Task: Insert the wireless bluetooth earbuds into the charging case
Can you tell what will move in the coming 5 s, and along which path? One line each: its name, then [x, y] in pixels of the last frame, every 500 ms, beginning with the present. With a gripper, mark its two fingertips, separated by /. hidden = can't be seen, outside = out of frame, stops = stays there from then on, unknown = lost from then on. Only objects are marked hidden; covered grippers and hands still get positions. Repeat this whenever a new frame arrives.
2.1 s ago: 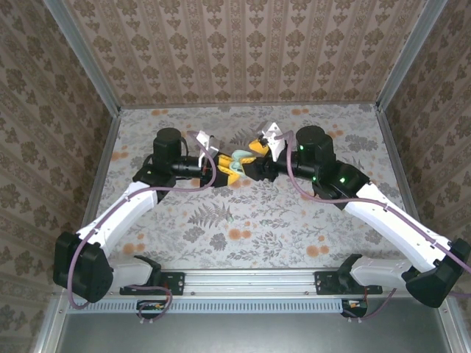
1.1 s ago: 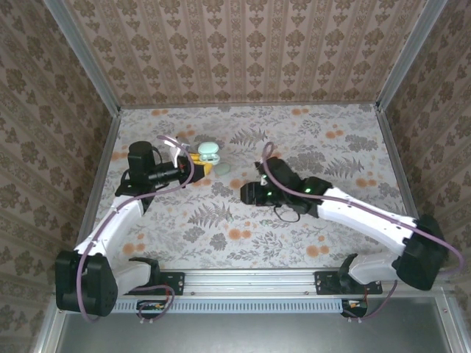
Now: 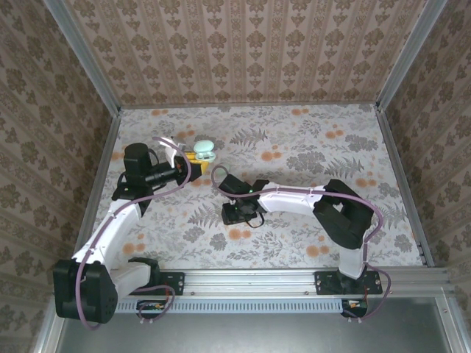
mint green charging case: [205, 151] [207, 152] [209, 153] [210, 154] [218, 156] [225, 158] [232, 160] hidden hidden hidden [233, 162]
robot's left gripper: [202, 158]/[206, 163] [202, 158]/[206, 163] [203, 158]/[206, 163] [208, 161]/[212, 166] [225, 167]/[228, 172] [230, 167]/[233, 172] stops
robot's right gripper: [228, 219]/[235, 218] [227, 220]/[234, 218] [229, 220]/[233, 219] [244, 200]/[247, 200] [254, 176]/[257, 175] [244, 166]/[246, 166] [236, 163]/[238, 163] [231, 163]/[233, 163] [229, 165]/[233, 164] [226, 165]/[235, 164] [232, 158]/[240, 156]

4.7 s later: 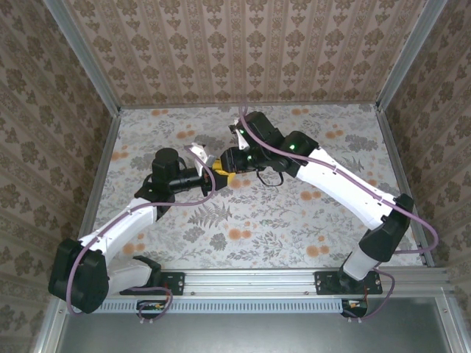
mint green charging case: hidden [233, 162] [233, 163] [230, 164] [227, 165] [224, 166] [224, 166] [224, 167] [224, 167] [225, 168] [231, 168]
mint green earbud: hidden [229, 166] [228, 168] [225, 168] [222, 169] [220, 170] [220, 171] [219, 171] [220, 172] [221, 172] [226, 172]
robot's left gripper: [230, 168]/[233, 173] [230, 167]/[233, 173] [229, 169]/[232, 175] [226, 170]/[229, 176] [223, 171]/[227, 177] [221, 171]/[225, 177] [221, 172]/[225, 178] [221, 172]/[224, 178] [220, 173]/[224, 179] [222, 173]/[225, 179] [227, 173]/[230, 180]
robot's right gripper: [224, 164]/[233, 162] [246, 158]/[255, 157] [278, 195]/[287, 195] [270, 216]/[278, 215] [260, 223]/[267, 222] [259, 222]/[266, 221] [260, 222]/[267, 221] [260, 223]/[267, 222] [262, 222]/[266, 222] [265, 204]/[270, 204] [261, 181]/[265, 180]

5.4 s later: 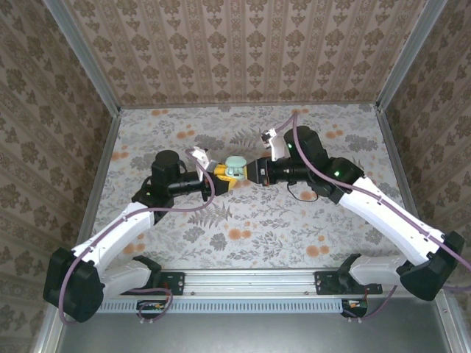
mint green charging case: [235, 168] [236, 168] [236, 168] [237, 168] [237, 168] [237, 168] [240, 168] [250, 167] [260, 167] [266, 165] [266, 162]
robot's left gripper: [232, 173]/[235, 179] [234, 174]/[236, 180] [234, 174]/[236, 180] [234, 174]/[237, 180] [234, 174]/[237, 180] [234, 173]/[237, 179] [236, 173]/[239, 179] [250, 170]/[252, 177] [262, 168]/[264, 176] [263, 166]/[264, 174] [265, 162]/[266, 169]
robot's right gripper: [244, 171]/[248, 171] [240, 169]/[244, 169] [241, 168]/[244, 167] [240, 169]/[244, 168] [238, 170]/[244, 169] [240, 168]/[248, 167] [260, 153]/[267, 152] [275, 144]/[281, 146] [270, 151]/[275, 154] [271, 157]/[279, 163] [265, 157]/[269, 164]

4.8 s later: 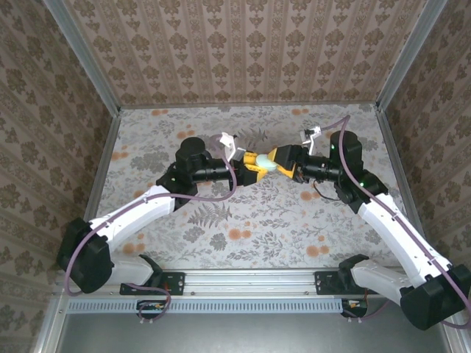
mint green charging case: [266, 163] [264, 161] [261, 169] [237, 199] [231, 208] stops
robot's left gripper: [264, 163]/[266, 170] [262, 159]/[267, 172] [231, 158]/[246, 179] [181, 169]/[205, 175] [173, 172]/[197, 175] [169, 172]/[193, 174] [152, 163]/[179, 166] [139, 177]/[167, 176] [137, 177]/[163, 176] [143, 171]/[169, 172] [143, 165]/[169, 166]
robot's right gripper: [268, 157]/[275, 165] [264, 156]/[266, 160] [262, 165]/[265, 169] [233, 196]/[238, 199] [226, 203]/[233, 206] [240, 193]/[253, 197] [292, 160]/[318, 164] [313, 173]/[342, 173] [323, 169]/[351, 171] [322, 166]/[349, 168] [320, 161]/[346, 164]

